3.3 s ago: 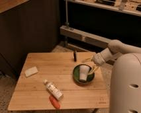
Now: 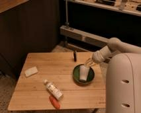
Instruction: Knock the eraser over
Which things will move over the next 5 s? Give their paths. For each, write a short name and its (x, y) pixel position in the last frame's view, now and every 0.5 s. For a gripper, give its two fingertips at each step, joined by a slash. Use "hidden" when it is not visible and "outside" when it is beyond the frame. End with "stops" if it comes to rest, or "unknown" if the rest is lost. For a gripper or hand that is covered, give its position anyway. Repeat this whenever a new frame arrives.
robot's right gripper: (84, 66)/(85, 68) (84, 66)/(85, 68) (83, 66)/(84, 68) (84, 65)/(85, 67) (86, 60)/(86, 62) (86, 59)/(86, 61) (86, 56)/(86, 58) (87, 54)/(87, 56) (86, 53)/(86, 55) (86, 54)/(85, 56) (85, 54)/(84, 56)

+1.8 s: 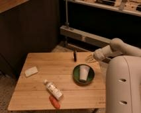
robot's right gripper: (85, 62)/(86, 63) (87, 59)/(87, 61) (85, 58)/(85, 60) (87, 55)/(87, 57) (86, 53)/(86, 55) (86, 54)/(85, 56) (85, 54)/(85, 56) (85, 54)/(84, 56) (84, 54)/(84, 56) (83, 54)/(83, 56) (83, 54)/(82, 56)

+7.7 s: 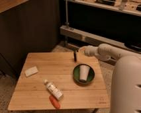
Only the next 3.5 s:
robot's right gripper: (79, 50)/(79, 52) (81, 48)/(80, 50) (83, 48)/(82, 49) (83, 49)/(82, 51) (82, 50)/(81, 52) (81, 51)/(80, 53) (79, 52)/(78, 54) (77, 53)/(76, 54)

